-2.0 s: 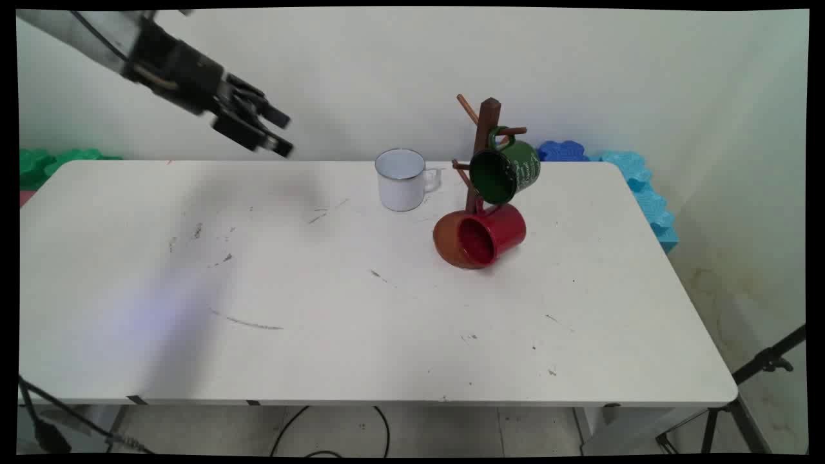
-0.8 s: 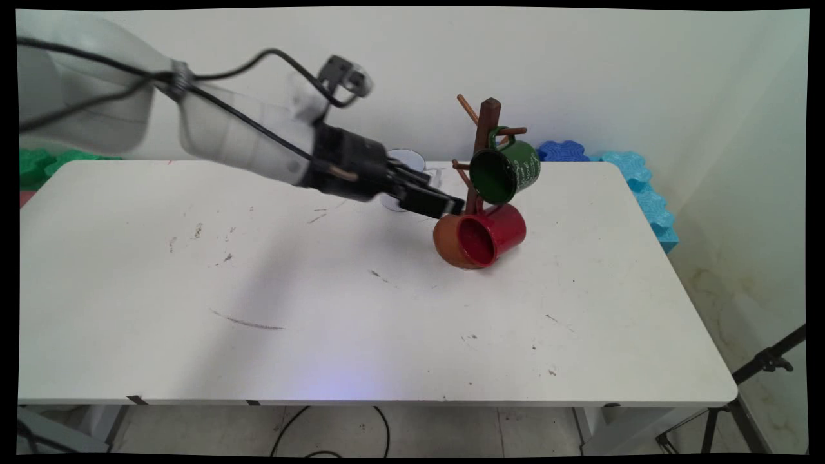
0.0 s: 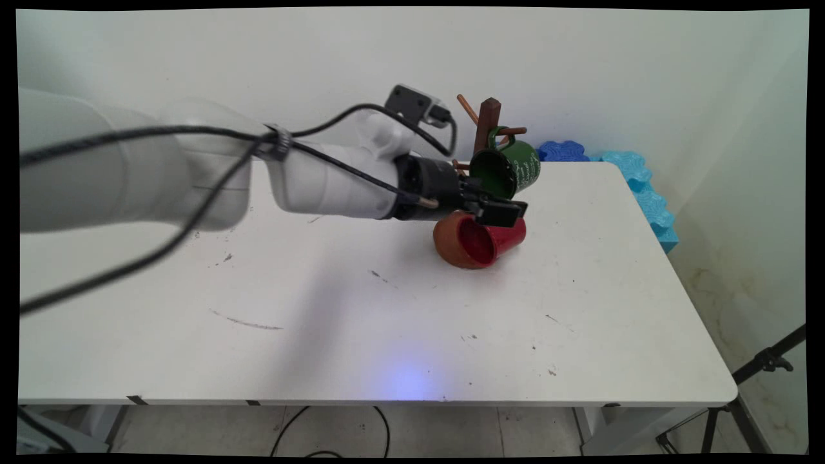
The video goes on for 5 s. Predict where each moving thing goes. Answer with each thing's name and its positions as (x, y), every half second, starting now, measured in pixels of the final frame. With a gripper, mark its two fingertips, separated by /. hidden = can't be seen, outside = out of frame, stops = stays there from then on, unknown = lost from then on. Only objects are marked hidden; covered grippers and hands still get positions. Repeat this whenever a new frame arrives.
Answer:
green mug with white pattern: (504, 169) (504, 169) (504, 169) (504, 169) (504, 169) (504, 169) (505, 169) (512, 166) (518, 164) (524, 155) (530, 148)
black robot gripper: (525, 206)/(480, 184) (519, 203)/(472, 182) (541, 218)/(491, 197) (548, 216)/(498, 195) (548, 204)/(498, 183) (548, 196)/(499, 177) (535, 189)/(513, 180) (523, 188)/(518, 184) (525, 188)/(519, 184) (533, 181)/(527, 177) (537, 175)/(531, 171)

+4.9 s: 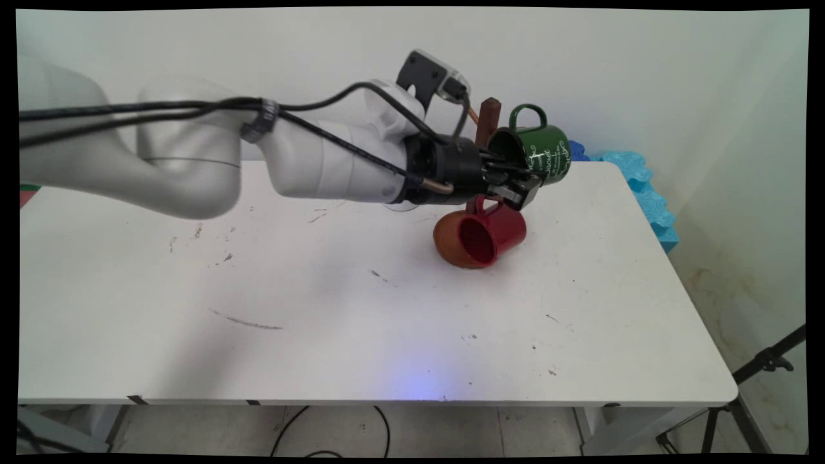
green mug with white pattern: (531, 150) (522, 143) (539, 174) (520, 224) (475, 237) (419, 227) (339, 196) (312, 189) (311, 202) (318, 211) (322, 218)
black robot gripper: (539, 177)/(532, 173) (529, 171)/(523, 166) (536, 210)/(531, 202) (511, 262)/(509, 253) (461, 271)/(460, 262) (398, 257)/(399, 249) (316, 220)/(318, 214) (293, 210)/(297, 204) (294, 220)/(298, 215) (301, 229)/(305, 224) (307, 236)/(311, 230)

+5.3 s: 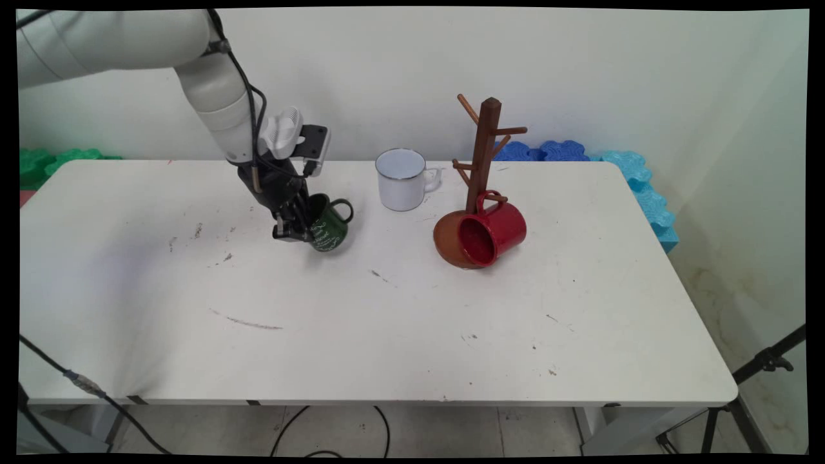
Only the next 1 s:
black robot gripper: (311, 240)/(314, 235) (314, 244)/(318, 239) (311, 257)/(322, 236)

